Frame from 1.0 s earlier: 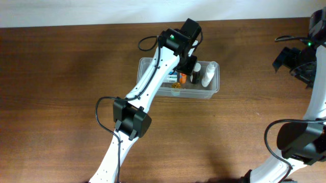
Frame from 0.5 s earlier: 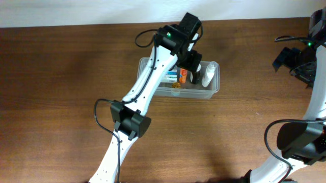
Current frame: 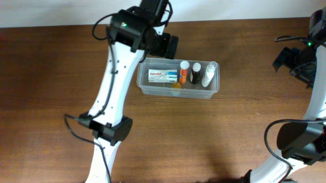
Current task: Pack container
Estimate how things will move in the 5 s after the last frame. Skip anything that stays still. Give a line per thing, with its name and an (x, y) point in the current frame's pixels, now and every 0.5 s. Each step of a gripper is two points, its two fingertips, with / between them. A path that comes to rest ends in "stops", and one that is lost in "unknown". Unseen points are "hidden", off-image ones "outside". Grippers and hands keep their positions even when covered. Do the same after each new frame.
robot's left gripper: (147, 46)/(174, 51) (130, 74)/(159, 81) (122, 109)/(151, 114) (129, 94)/(155, 103) (121, 104)/(145, 114) (92, 114)/(119, 118) (83, 114)/(111, 116) (87, 115)/(114, 118) stops

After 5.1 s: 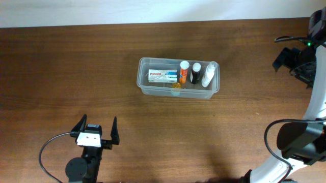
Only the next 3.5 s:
robot's right gripper: (277, 71)/(303, 86) (257, 62)/(285, 74) (237, 93)/(263, 97) (233, 105)/(258, 103) (229, 108)/(254, 106) (223, 113)/(248, 110) stops

